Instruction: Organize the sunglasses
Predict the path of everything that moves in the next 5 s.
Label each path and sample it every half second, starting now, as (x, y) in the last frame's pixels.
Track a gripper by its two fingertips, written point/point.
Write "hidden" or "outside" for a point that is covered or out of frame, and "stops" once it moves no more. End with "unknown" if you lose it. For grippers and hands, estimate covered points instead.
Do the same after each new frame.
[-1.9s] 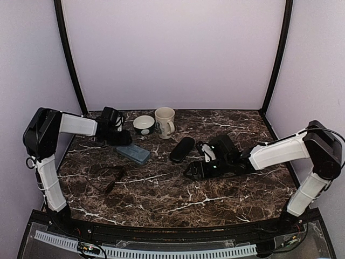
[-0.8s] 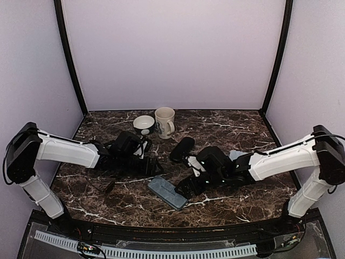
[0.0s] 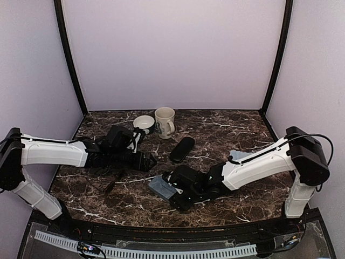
blue-grey glasses case with green lining: (168, 193) (168, 173) (164, 165) (158, 162) (156, 159) (156, 158) (156, 160) (157, 162) (157, 164) (157, 158) (156, 152)
robot's left gripper: (139, 160)/(156, 163) (139, 162)/(152, 169) (155, 164)/(160, 171) (159, 160)/(158, 169) (159, 160)/(157, 169) (159, 158)/(156, 168) (159, 157)/(156, 167) (158, 153)/(156, 165) (158, 153)/(155, 164) (157, 152)/(155, 162) (155, 142)/(153, 149)
robot's right gripper: (171, 204)/(183, 192) (177, 188)/(188, 179) (169, 177)/(177, 172) (165, 175)/(171, 170) (164, 173)/(169, 167) (164, 173)/(169, 167) (164, 173)/(169, 167) (166, 180)/(168, 177) (166, 178)/(169, 175) (164, 171)/(167, 169) (163, 156)/(167, 154)

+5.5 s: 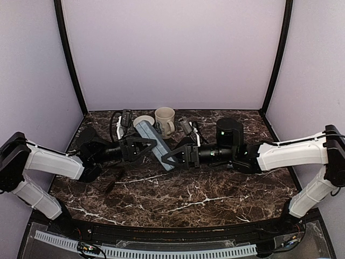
blue-grey glasses case with green lining: (155, 146) (155, 144) (155, 144) (157, 148) (160, 153) (160, 153) (160, 154) (160, 154) (160, 155) (162, 155) (163, 156)
robot's left gripper: (158, 138)/(155, 142) (158, 140)/(155, 145) (158, 142)/(154, 145) (159, 145)/(156, 150) (161, 152)/(160, 157) (162, 151)/(159, 155) (162, 152)/(159, 156) (162, 152)/(159, 156) (162, 152)/(159, 157) (163, 154)/(160, 160) (163, 158)/(160, 163)
robot's right gripper: (163, 160)/(166, 157) (162, 159)/(166, 157) (162, 159)/(165, 156) (161, 161)/(166, 158) (159, 157)/(165, 154) (162, 166)/(167, 161) (165, 161)/(169, 158) (165, 162)/(169, 158) (165, 163)/(168, 160) (169, 162)/(170, 159) (174, 158)/(174, 158)

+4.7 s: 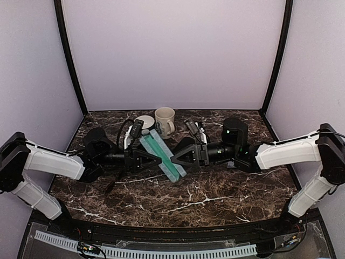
blue-grey glasses case with green lining: (163, 155) (164, 157) (165, 156) (167, 155) (170, 156) (173, 161) (193, 157) (196, 167) (184, 180) stops
robot's left gripper: (163, 155)/(160, 161) (163, 159)/(161, 164) (161, 160)/(159, 166) (162, 157)/(160, 164) (165, 162)/(166, 168) (167, 165)/(167, 171) (167, 162)/(171, 169) (150, 162)/(161, 167) (122, 149)/(138, 150) (122, 153)/(139, 154) (123, 154)/(140, 155)
robot's right gripper: (173, 159)/(173, 158) (174, 159)/(175, 159) (185, 148)/(189, 150) (195, 152)/(203, 154) (189, 153)/(197, 148) (182, 159)/(184, 157) (202, 153)/(204, 152) (208, 161)/(210, 158) (187, 172)/(188, 169) (183, 171)/(187, 159) (200, 150)/(212, 139)

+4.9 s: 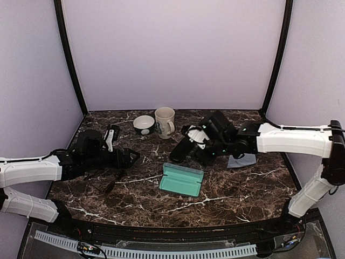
light blue cleaning cloth: (241, 159) (241, 159) (241, 159) (241, 159) (241, 159) (233, 153) (216, 150) (211, 157) (212, 162) (214, 163) (214, 165)
robot's left gripper: (123, 154)/(139, 155) (126, 154)/(141, 155) (128, 154)/(142, 156) (129, 155)/(143, 157) (130, 157)/(144, 159) (142, 155)/(153, 161) (176, 143)/(183, 156) (193, 156)/(195, 170) (201, 161)/(199, 173) (206, 163)/(204, 174) (205, 168)/(204, 172)
robot's right gripper: (193, 158)/(203, 144) (244, 143)/(256, 144) (251, 154)/(259, 155) (252, 153)/(254, 153) (252, 149)/(253, 149) (233, 137)/(233, 137) (218, 131)/(218, 131) (211, 137)/(211, 137) (212, 143)/(212, 143) stops

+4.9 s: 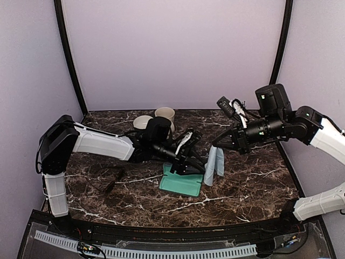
light blue cleaning cloth: (214, 165) (215, 165) (210, 164) (187, 180) (164, 196) (147, 207) (145, 206) (144, 203) (145, 205) stops
robot's left gripper: (206, 166)/(204, 173) (205, 170)/(204, 170) (194, 165)/(194, 166) (169, 163)/(170, 164) (135, 186)/(136, 186) (123, 204)/(124, 204) (123, 200)/(124, 200) (122, 195)/(123, 195) (125, 200)/(126, 200) (132, 210)/(132, 210) (135, 214)/(136, 215)
robot's right gripper: (213, 144)/(213, 144) (213, 145)/(214, 144) (212, 150)/(213, 149) (193, 158)/(194, 157) (164, 184)/(164, 184) (155, 193)/(155, 192) (157, 192)/(157, 192) (149, 186)/(150, 185) (149, 186)/(149, 186) (156, 196)/(156, 195) (159, 198)/(160, 198)

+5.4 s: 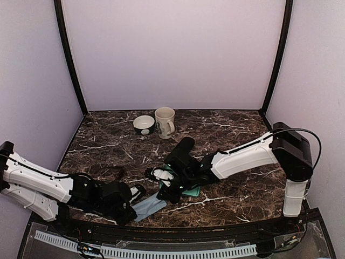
robot's left gripper: (136, 216)/(136, 217) (137, 217)/(138, 218) (137, 219)/(139, 220) (136, 219)/(139, 222) (130, 205)/(138, 212) (123, 203)/(132, 208) (122, 206)/(130, 211) (124, 203)/(133, 208) (125, 202)/(134, 206) (126, 204)/(134, 208) (128, 206)/(135, 209)
robot's right gripper: (158, 198)/(158, 197) (160, 201)/(161, 200) (159, 203)/(161, 200) (163, 205)/(164, 202) (164, 204)/(167, 199) (155, 196)/(158, 193) (155, 198)/(158, 195) (157, 195)/(161, 192) (158, 192)/(162, 189) (156, 193)/(160, 190) (156, 195)/(159, 192)

